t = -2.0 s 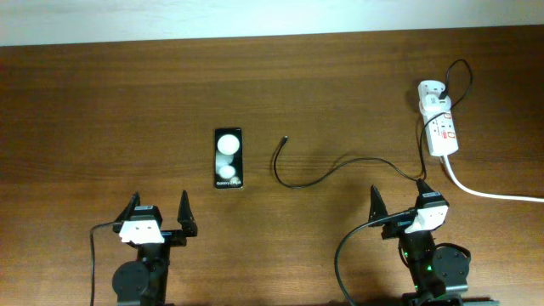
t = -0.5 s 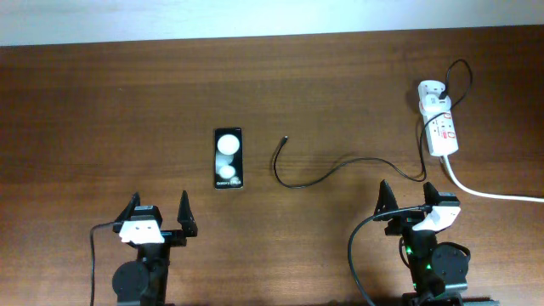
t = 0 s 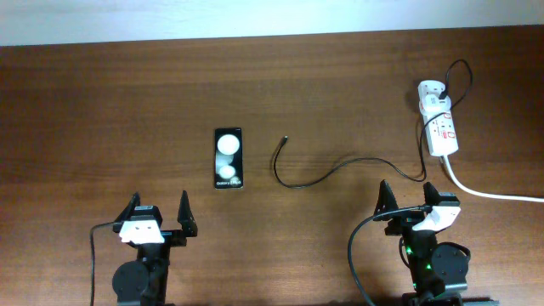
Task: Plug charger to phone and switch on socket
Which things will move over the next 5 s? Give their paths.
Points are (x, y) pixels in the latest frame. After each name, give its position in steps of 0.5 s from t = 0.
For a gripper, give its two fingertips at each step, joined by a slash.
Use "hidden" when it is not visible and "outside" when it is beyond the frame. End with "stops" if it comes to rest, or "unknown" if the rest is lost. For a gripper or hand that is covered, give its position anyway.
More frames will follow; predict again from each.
black smartphone: (228, 158) (228, 158) (228, 158) (228, 158) (228, 158) (228, 158) (228, 158) (228, 158) (229, 156) (231, 141) (228, 121)
robot's left gripper: (139, 196)/(183, 193) (139, 196)/(183, 193) (141, 186)/(187, 187) (173, 120)/(215, 125) (202, 127)/(239, 130) (210, 159)/(247, 157) (209, 162)/(246, 161) (213, 161)/(246, 158) (217, 160)/(243, 158) (219, 136)/(246, 133) (214, 117)/(243, 114)

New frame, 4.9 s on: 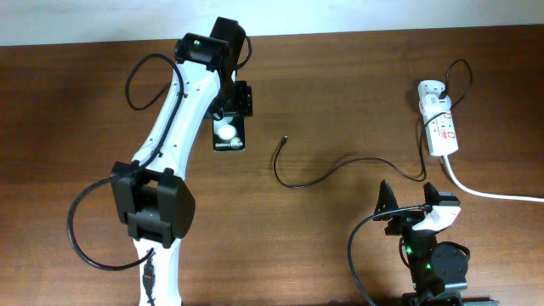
black smartphone: (228, 119) (227, 128) (223, 134) (238, 141) (248, 138) (235, 109) (233, 103) stops
robot's left gripper: (214, 117)/(243, 115) (208, 128)/(237, 121) (208, 136)/(236, 127) (227, 141)/(256, 133) (243, 150)/(269, 133) (227, 120)/(236, 89) (228, 116)/(236, 84) (230, 112)/(235, 78) stops
robot's right gripper: (385, 182)/(425, 184) (385, 182)/(425, 184) (385, 182)/(425, 184) (385, 182)/(425, 184) (385, 182)/(425, 184) (385, 182)/(425, 184) (385, 182)/(425, 184) (384, 182)/(425, 184) (374, 185)/(411, 184) (368, 188)/(403, 187) (359, 160)/(394, 163)

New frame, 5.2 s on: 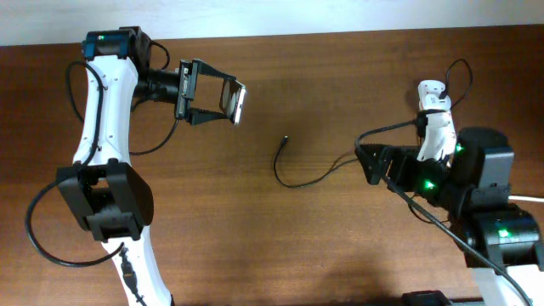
black smartphone: (233, 100) (230, 108) (226, 122) (236, 125) (257, 128) (299, 114) (342, 100) (338, 86) (323, 72) (319, 70) (317, 70)
robot's left gripper: (229, 113)/(234, 79) (227, 116)/(233, 83) (224, 139)/(239, 112) (229, 137)/(243, 110) (252, 140)/(266, 114) (255, 135)/(264, 118) (287, 82)/(298, 58) (288, 82)/(299, 57) (300, 66)/(310, 52) (316, 69)/(321, 60) (318, 58)/(319, 56)
robot's right gripper: (358, 148)/(394, 149) (400, 133)/(423, 152) (312, 134)/(341, 142) (253, 122)/(272, 131) (258, 130)/(268, 135) (268, 127)/(268, 128) (358, 109)/(359, 109) (341, 83)/(341, 84) (314, 80)/(314, 81) (310, 78)/(310, 79) (311, 74)/(310, 77)

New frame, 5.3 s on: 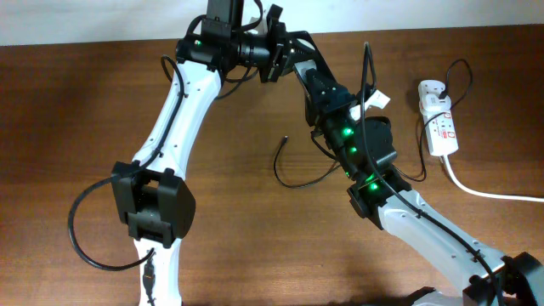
black smartphone: (316, 70) (233, 74) (185, 82) (175, 87) (179, 88) (180, 88) (215, 91) (247, 77) (261, 82) (267, 86) (267, 86)
black charger cable: (378, 158) (378, 158) (378, 158) (378, 158) (377, 158) (376, 151) (393, 148) (377, 153) (371, 153) stops
robot's left gripper: (315, 57)/(316, 55) (239, 61)/(239, 60) (173, 72)/(173, 71) (183, 78)/(183, 77) (183, 78)/(183, 77) (183, 78)/(183, 77) (219, 80)/(219, 80) (257, 65)/(257, 64) (271, 69)/(271, 69) (279, 74)/(279, 74) (279, 74)/(279, 74)
robot's right gripper: (310, 72)/(308, 80) (280, 104)/(295, 126) (300, 176)/(321, 180) (274, 137)/(284, 140) (273, 146)/(281, 149) (267, 132)/(267, 132) (325, 135)/(325, 135) (293, 150)/(293, 150) (272, 151)/(273, 151) stops

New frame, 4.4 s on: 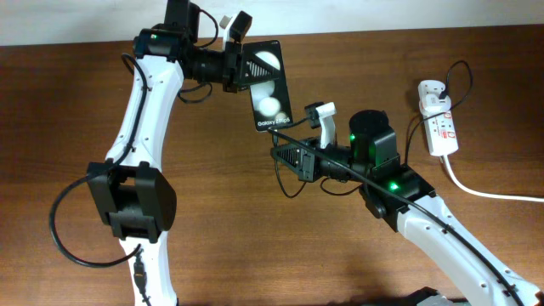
black smartphone: (267, 86) (267, 86) (267, 86) (269, 88) (262, 96) (255, 121) (257, 148) stops
black charger cable: (371, 153) (371, 153) (371, 152) (372, 153) (369, 155) (366, 160) (367, 167) stops
robot's left gripper: (279, 74)/(279, 73) (279, 74)/(279, 74) (279, 74)/(279, 74) (282, 76)/(282, 76) (279, 80)/(279, 79) (264, 116)/(265, 116) (260, 139)/(261, 138) (261, 150)/(265, 149) (241, 146)/(260, 142) (214, 99)/(240, 97) (181, 63)/(229, 61)
robot's right gripper: (273, 151)/(273, 151) (273, 151)/(274, 151) (277, 149)/(277, 149) (280, 149)/(280, 149) (284, 151)/(290, 151) (286, 154)/(296, 154) (286, 155)/(297, 154) (287, 154)/(298, 154) (287, 154)/(298, 154) (294, 165)/(307, 165) (419, 146)/(419, 146)

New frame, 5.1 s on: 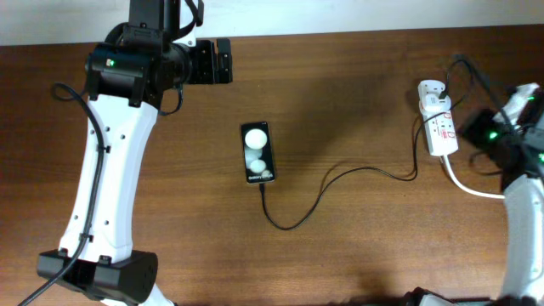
robot's left gripper: (181, 64)/(229, 61) (181, 63)/(229, 61) (181, 63)/(229, 61) (181, 63)/(229, 61) (181, 63)/(229, 61) (181, 63)/(228, 61) (181, 63)/(228, 61) (181, 63)/(228, 61) (181, 63)/(228, 61) (149, 114)/(198, 111) (154, 183)/(201, 190)
robot's right gripper: (467, 120)/(467, 120) (462, 113)/(462, 113) (450, 112)/(450, 112) (446, 113)/(446, 113) (436, 123)/(436, 123) (433, 138)/(487, 141) (407, 168)/(461, 161) (376, 187)/(419, 179) stops

